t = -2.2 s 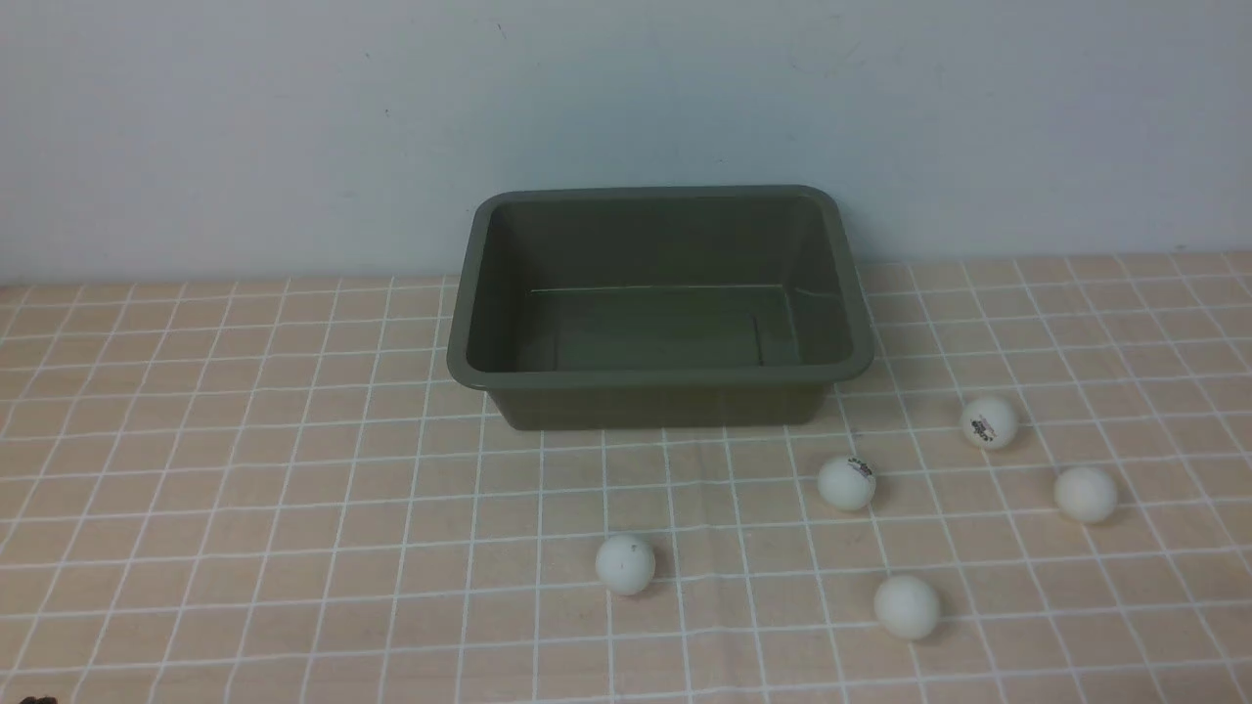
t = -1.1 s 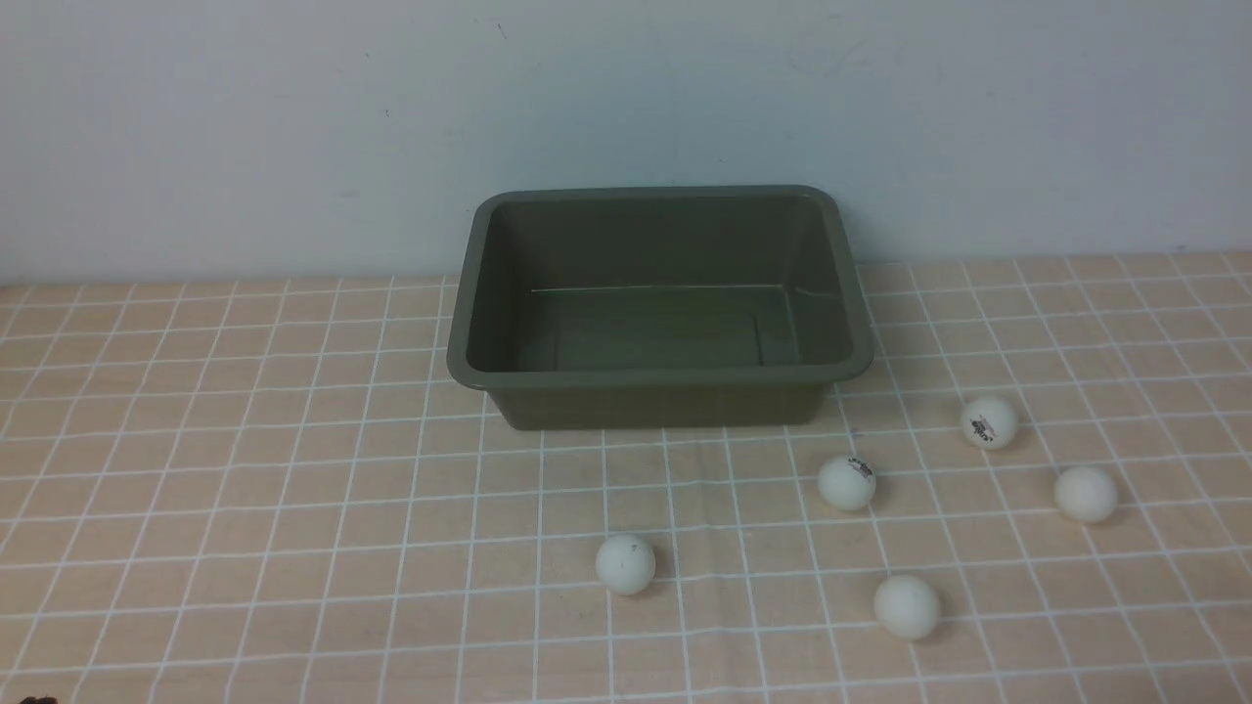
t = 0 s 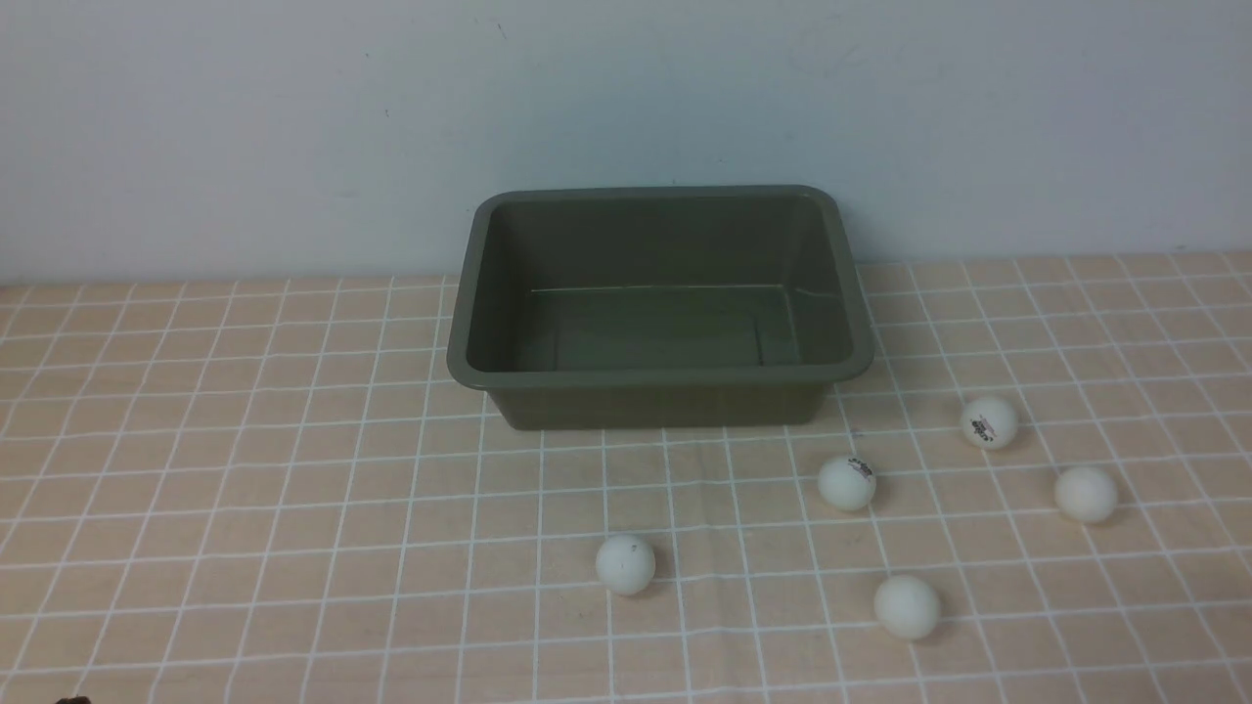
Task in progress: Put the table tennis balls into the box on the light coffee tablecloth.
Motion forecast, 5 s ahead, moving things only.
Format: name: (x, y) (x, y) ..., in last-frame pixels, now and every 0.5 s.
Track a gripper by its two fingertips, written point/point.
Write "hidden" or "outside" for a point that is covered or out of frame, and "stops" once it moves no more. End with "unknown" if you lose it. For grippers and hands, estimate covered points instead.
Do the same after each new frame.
white table tennis ball: (1086, 493) (1086, 493) (1086, 493) (1086, 493) (1086, 493) (1086, 493) (1086, 493) (1086, 493) (1088, 494) (1017, 417) (897, 287)
robot's left gripper: outside outside (194, 691)/(194, 691) (225, 685)/(225, 685) (263, 700)/(263, 700) outside outside outside outside stops
robot's right gripper: outside outside outside outside (1249, 479)/(1249, 479) (1141, 427)/(1144, 427) (1082, 422)/(1161, 415) (1060, 462)/(1161, 453) (1042, 490)/(1129, 483) (1057, 499)/(1111, 497) (938, 299)/(985, 311)

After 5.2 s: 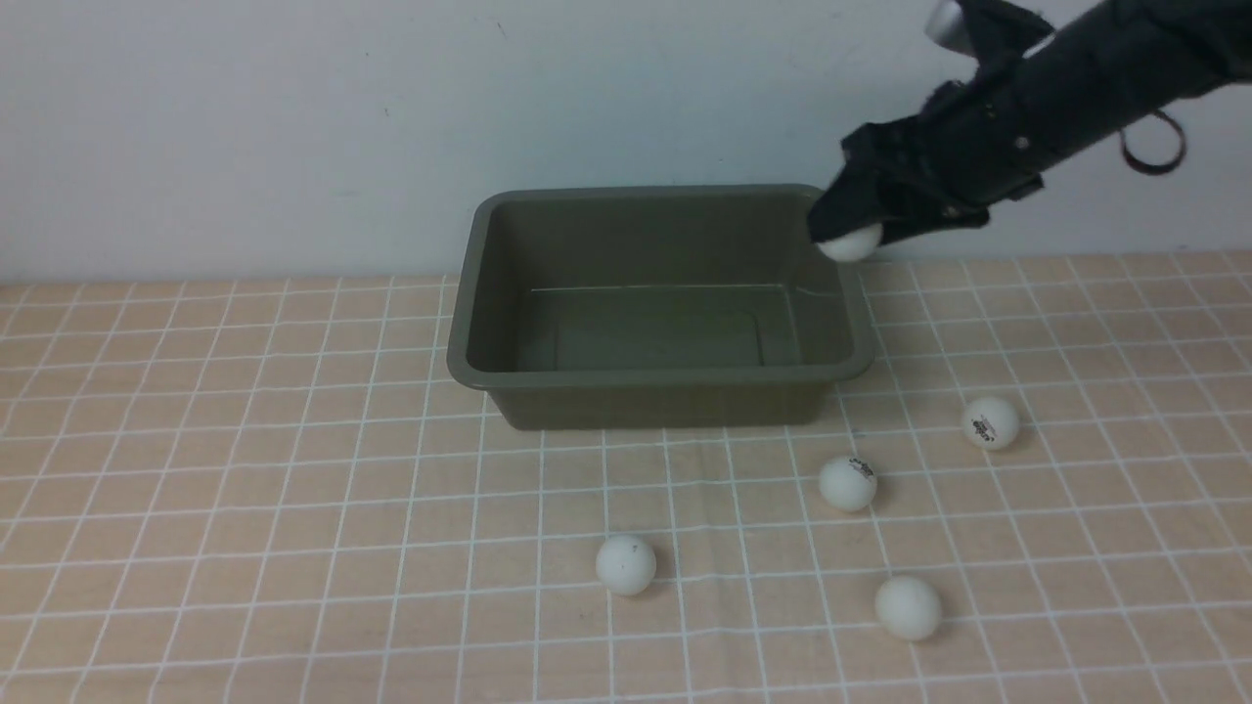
white table tennis ball: (849, 235) (732, 286) hidden hidden hidden hidden hidden hidden hidden hidden hidden
white table tennis ball with logo: (990, 422) (990, 422) (990, 422) (990, 422) (990, 422) (990, 422) (991, 424) (981, 407) (899, 280) (759, 306) (700, 374)
robot's right gripper: (813, 227)/(857, 233) (701, 298)/(742, 295) (684, 254)/(739, 249) (926, 170)/(1002, 163) (967, 346)/(1045, 335) (959, 387)/(1034, 376) (951, 424)/(1021, 414) (971, 439)/(1020, 432) (897, 291)/(944, 291) (704, 308)/(744, 299) (688, 316)/(743, 300)

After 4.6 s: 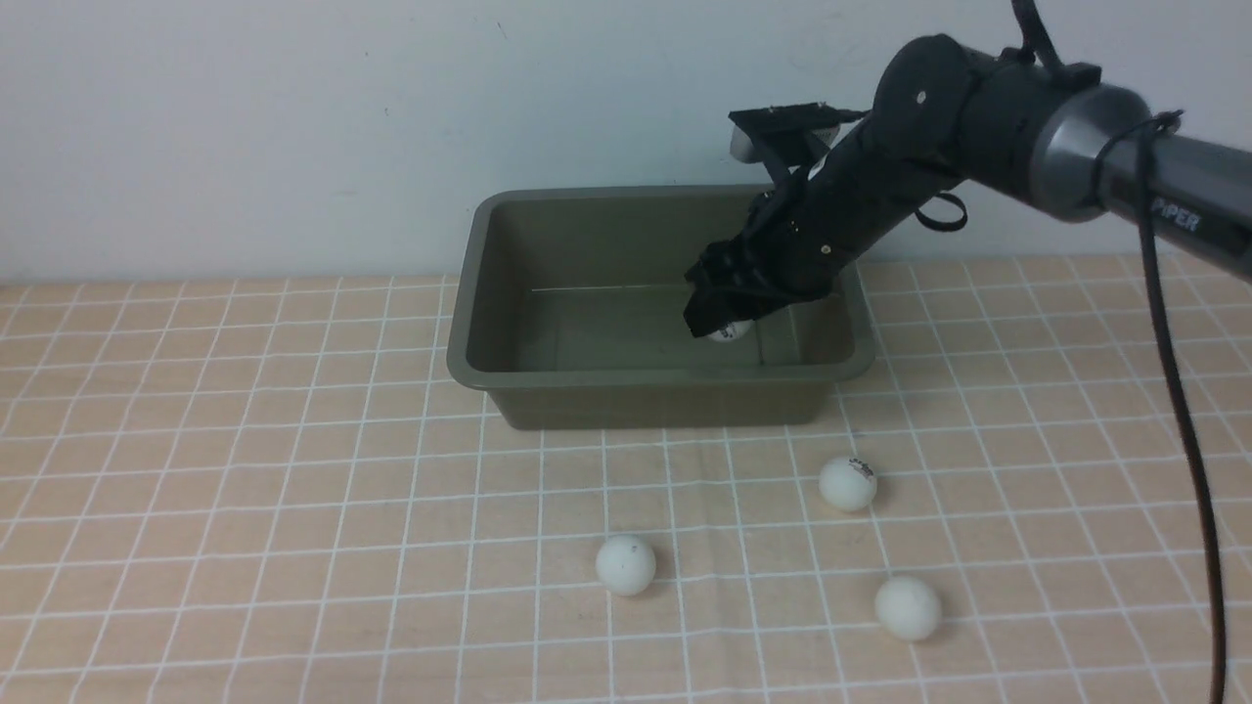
white table tennis ball with logo: (728, 319) (692, 387) (675, 382) (676, 383) (691, 382) stops
robot's right gripper: (697, 321)/(737, 310) (687, 295)/(742, 278) (826, 108)/(901, 87) (958, 294)/(1044, 268) (917, 578)/(994, 555) (880, 572)/(954, 531) (868, 594)/(939, 554) (875, 618)/(939, 577) (894, 629)/(941, 600) (799, 375)/(850, 348) (716, 315)/(759, 289)

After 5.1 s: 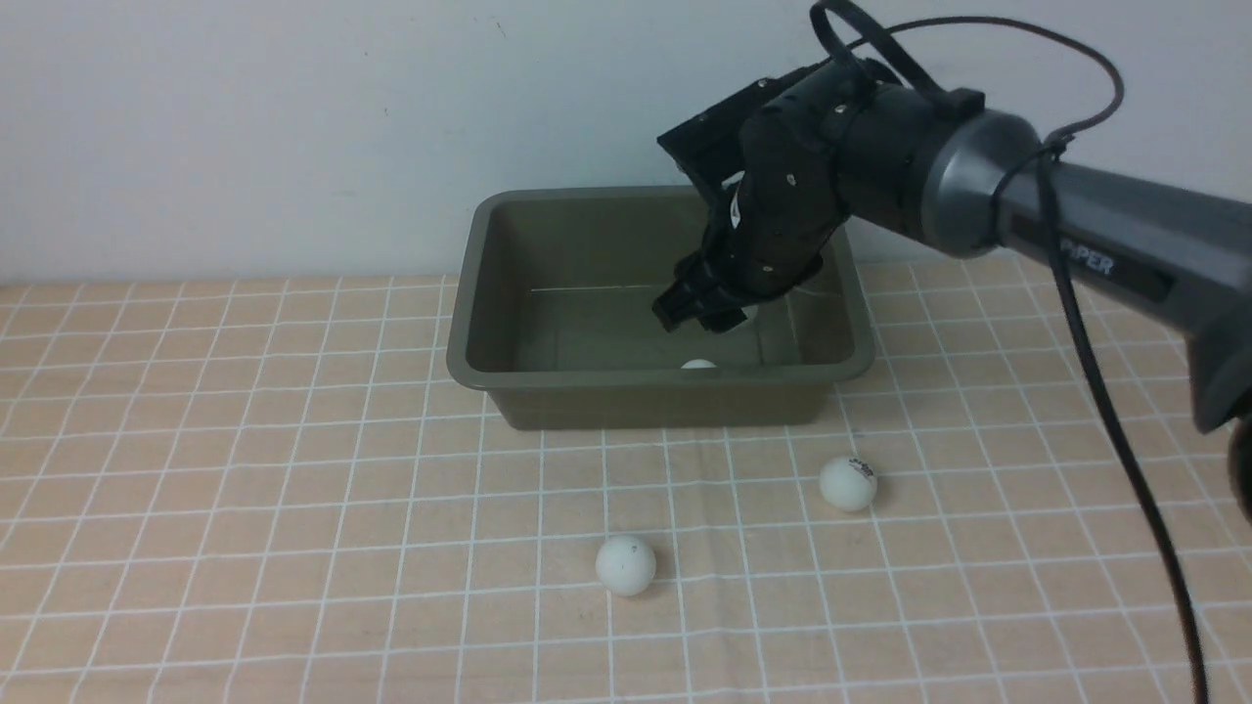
white table tennis ball with logo: (698, 381) (660, 383) (619, 385) (578, 387) (581, 387) stops
white table tennis ball with logo: (845, 483) (845, 483) (845, 483) (845, 483) (845, 483) (845, 483) (845, 483) (845, 483) (834, 452) (799, 360) (764, 267)
robot's right gripper: (710, 315)/(753, 289) (717, 319)/(767, 291) (788, 220)/(848, 191) (886, 266)/(954, 238) (899, 487)/(966, 467) (864, 489)/(924, 466) (837, 474)/(893, 451) (830, 478)/(884, 455) (823, 479)/(871, 458) (836, 494)/(882, 476) (737, 274)/(783, 258)

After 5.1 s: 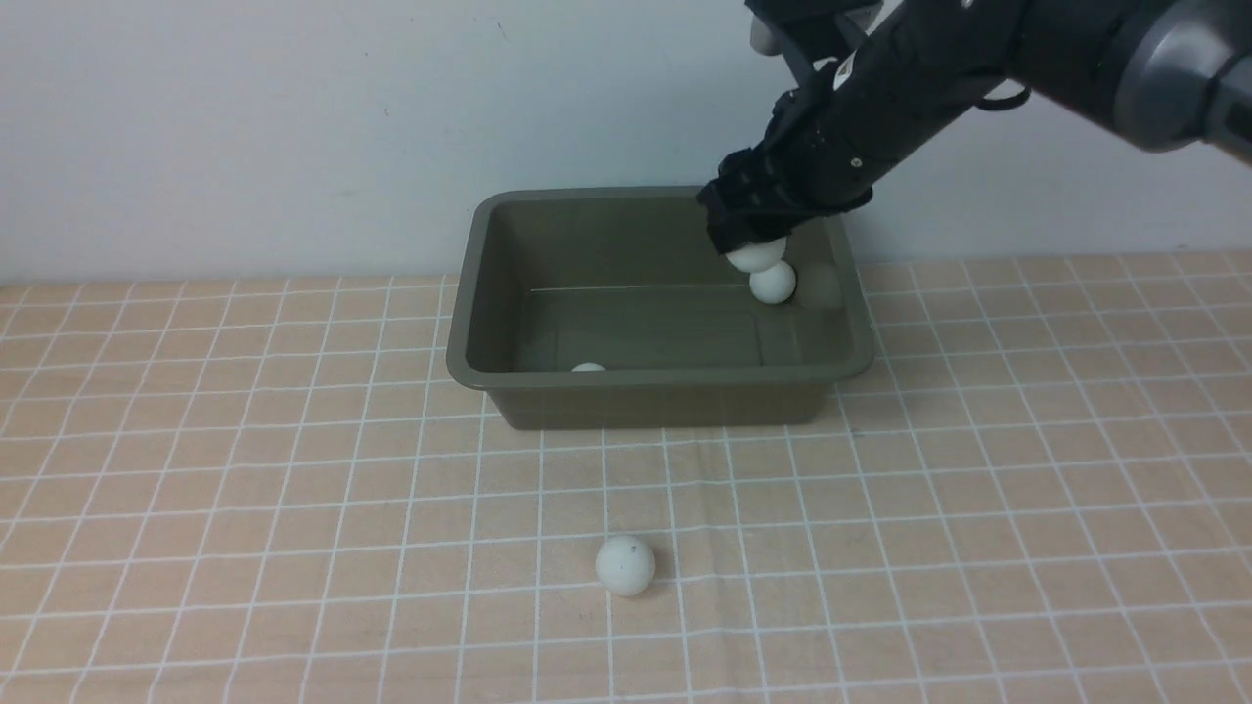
white table tennis ball with logo: (755, 242) (732, 327) (716, 383) (701, 382) (687, 381) (696, 381) (708, 381) (705, 381) (702, 381) (702, 381) hidden
robot's left gripper: outside outside outside outside outside outside (327, 661)/(327, 661) (492, 601)/(492, 601) (678, 499)/(678, 499) (583, 482)/(583, 482) (608, 536)/(613, 539)
robot's right gripper: (722, 238)/(767, 222) (710, 339)/(756, 322) (721, 257)/(762, 239) outside outside outside outside outside outside stops

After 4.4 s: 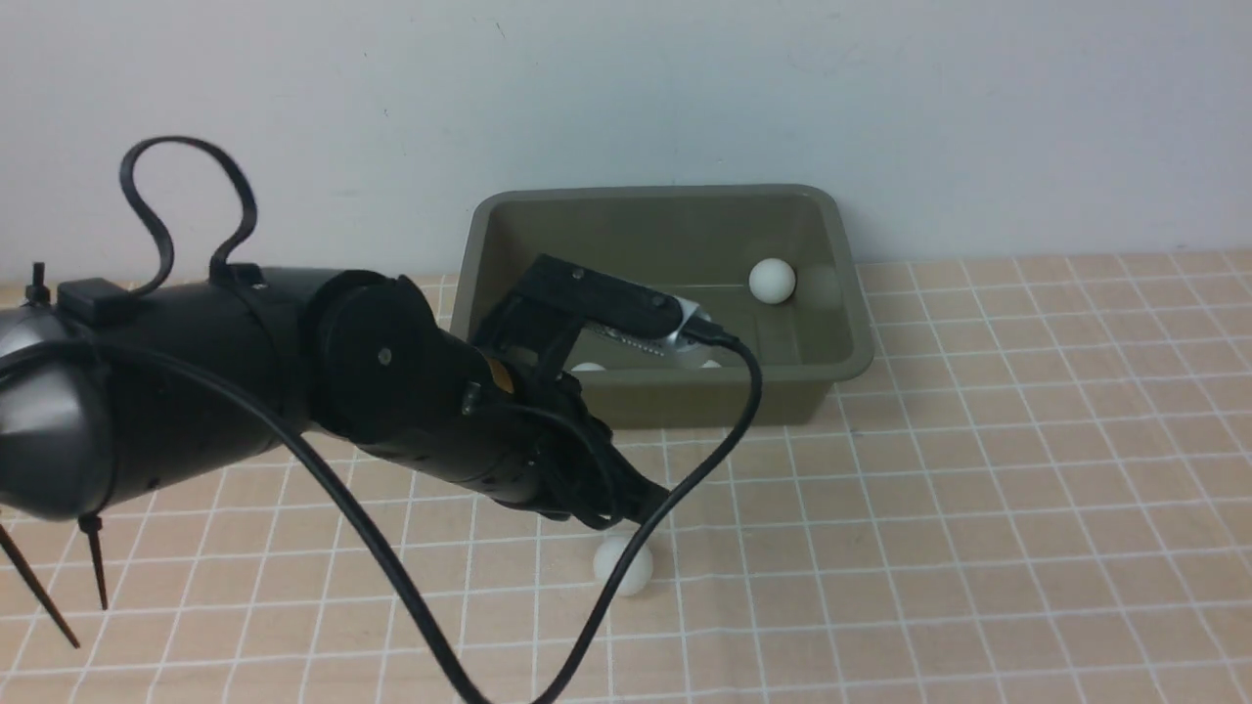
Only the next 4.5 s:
white table tennis ball: (624, 563) (624, 563) (624, 563) (624, 563) (624, 563) (624, 563) (630, 523) (635, 377) (631, 272) (629, 328)
robot's left gripper: (619, 490)/(619, 490) (598, 518)/(599, 518) (592, 519)/(639, 550) (567, 526)/(638, 563) (604, 521)/(672, 556) (597, 553)/(662, 589) (587, 560)/(634, 592) (645, 328)/(694, 364) (593, 276)/(644, 287) (606, 298)/(659, 306)

